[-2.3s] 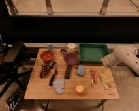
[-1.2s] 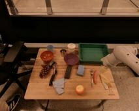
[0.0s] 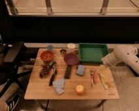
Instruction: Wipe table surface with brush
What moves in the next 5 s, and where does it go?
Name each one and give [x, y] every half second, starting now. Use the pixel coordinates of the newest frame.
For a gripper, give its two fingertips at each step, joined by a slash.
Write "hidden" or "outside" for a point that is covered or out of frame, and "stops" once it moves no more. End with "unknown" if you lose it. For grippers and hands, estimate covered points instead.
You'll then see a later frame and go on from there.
robot's right gripper: [98, 72]/[103, 60] [88, 70]/[97, 62] [86, 70]/[95, 63] [80, 71]/[89, 63] [68, 72]/[75, 62] [64, 73]/[71, 63] [61, 72]/[69, 63] [52, 71]/[61, 62] [49, 71]/[59, 64] [49, 72]/[59, 65] [48, 73]/[59, 67]

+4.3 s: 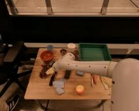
black-handled dish brush: [53, 73] [53, 74] [53, 74] [53, 74] [53, 75] [56, 74] [60, 71] [64, 69] [61, 69] [59, 71] [66, 70]
bunch of purple grapes: [45, 71] [45, 71] [45, 72] [45, 72] [42, 75] stops
grey cloth: [59, 86] [59, 86] [59, 86] [59, 86] [63, 87] [66, 87] [67, 87] [68, 87] [68, 87] [69, 87] [70, 88]
black rectangular block: [68, 72] [68, 72] [68, 72] [68, 72] [68, 72] [69, 72] [69, 72] [69, 72] [69, 72] [70, 72] [71, 72]
robot's right gripper: [49, 72]/[59, 64] [48, 73]/[59, 66] [47, 74]/[57, 69] [51, 73]/[54, 71] [53, 73]/[53, 73] [56, 70]/[57, 70] [64, 66]/[64, 66] [65, 66]/[65, 66] [60, 65]/[61, 64] [59, 69]/[60, 69] [66, 68]/[67, 67]

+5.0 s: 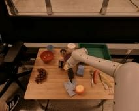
black-handled dish brush: [66, 70] [65, 70] [65, 71] [63, 71] [60, 70] [57, 70] [62, 71] [67, 71] [62, 71] [57, 72] [58, 70]
grey cloth: [70, 88] [70, 88] [70, 88] [70, 88] [70, 88] [70, 88] [72, 88] [73, 89] stops
black rectangular block: [71, 72] [72, 72] [73, 73] [75, 73] [76, 72] [77, 71] stops
blue sponge: [81, 70] [81, 70] [82, 70] [83, 70] [84, 69] [86, 69] stops
robot's right gripper: [66, 68]/[67, 67] [63, 66]/[64, 66] [60, 69]/[61, 68] [68, 66]/[68, 66] [66, 63]/[67, 63] [58, 67]/[58, 67] [61, 71]/[61, 70] [67, 68]/[68, 68] [60, 68]/[60, 68] [54, 70]/[55, 70] [61, 67]/[62, 67]

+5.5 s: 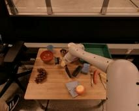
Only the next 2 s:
black-handled dish brush: [63, 66] [55, 68] [56, 71] [59, 70] [61, 68]
robot's right gripper: [63, 64]/[64, 63] [56, 65]/[56, 64] [57, 68]/[57, 68] [67, 67]/[67, 67] [66, 65]/[66, 64]

